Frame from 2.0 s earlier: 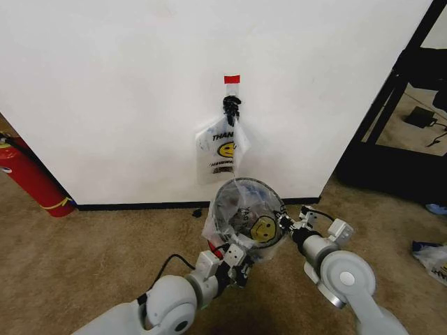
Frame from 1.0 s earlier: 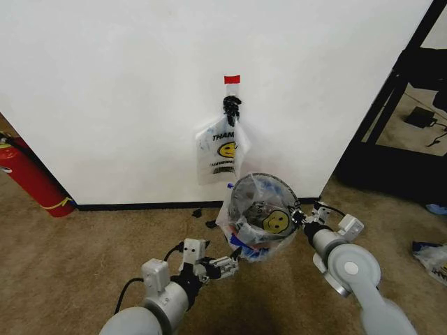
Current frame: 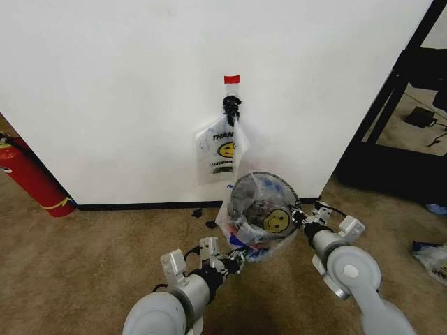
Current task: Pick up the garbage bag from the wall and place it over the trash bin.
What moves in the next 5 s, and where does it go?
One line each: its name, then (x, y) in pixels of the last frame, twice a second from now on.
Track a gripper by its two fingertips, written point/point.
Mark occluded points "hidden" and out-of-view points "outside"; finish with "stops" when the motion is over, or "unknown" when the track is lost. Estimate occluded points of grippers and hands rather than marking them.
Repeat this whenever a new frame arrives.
robot's left gripper: (243, 250)/(248, 248) (239, 253)/(251, 251) (229, 251)/(252, 246) (235, 246)/(245, 244) (242, 244)/(242, 244) (237, 242)/(237, 242) (233, 240)/(234, 240) (226, 245)/(238, 244) (227, 243)/(256, 248) (242, 246)/(270, 254) (244, 248)/(272, 255)

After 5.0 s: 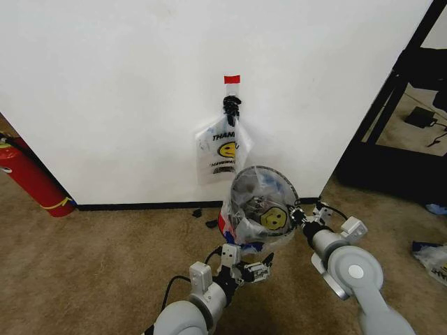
translucent smiley-face plastic bag: (259, 211) (258, 211) (258, 212) (259, 213) (260, 215) (257, 216) (255, 215) (253, 216) (252, 216) (249, 218) (253, 216)
round mesh trash bin: (261, 207) (259, 207) (260, 208) (260, 210) (261, 211) (258, 212) (256, 211) (254, 210) (252, 211) (250, 212) (253, 210)
robot's left gripper: (244, 248)/(272, 255) (243, 247)/(268, 252) (215, 256)/(244, 264) (240, 220)/(257, 231) (247, 210)/(248, 211) (256, 212)/(257, 212) (253, 212)/(253, 212) (261, 218)/(261, 219) (252, 208)/(252, 208) (256, 213)/(256, 213) (252, 210)/(252, 211)
robot's right gripper: (290, 205)/(290, 205) (289, 207)/(289, 207) (291, 208)/(291, 208) (290, 209)/(290, 209) (290, 209)/(290, 209) (289, 210)/(288, 209) (287, 206)/(287, 206) (284, 207)/(284, 207) (282, 207)/(282, 207) (280, 207)/(280, 206) (284, 204)/(284, 204)

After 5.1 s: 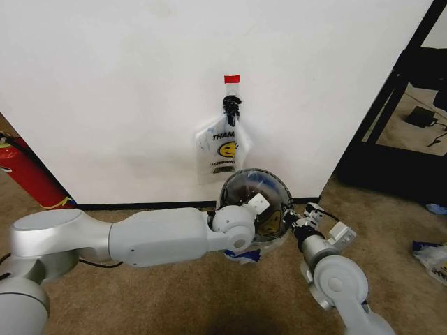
translucent smiley-face plastic bag: (254, 215) (249, 219) (248, 218) (245, 218) (245, 220) (245, 222) (238, 226) (225, 238) (220, 243) stops
round mesh trash bin: (254, 209) (249, 215) (249, 213) (246, 214) (246, 216) (246, 217) (240, 222) (226, 233) (221, 238) (217, 237) (217, 237)
robot's left gripper: (249, 209)/(249, 209) (239, 212)/(239, 212) (253, 210)/(253, 210) (251, 213)/(251, 213) (265, 204)/(265, 204) (253, 189)/(257, 191) (192, 175)/(211, 175) (122, 197)/(151, 191) (102, 207)/(132, 199) stops
robot's right gripper: (285, 204)/(284, 204) (282, 203)/(281, 203) (279, 205)/(278, 205) (278, 204)/(278, 204) (278, 207)/(277, 207) (282, 208)/(282, 208) (267, 219)/(266, 218) (253, 227)/(253, 227) (247, 229)/(247, 229) (253, 232)/(243, 226) (275, 214)/(254, 206)

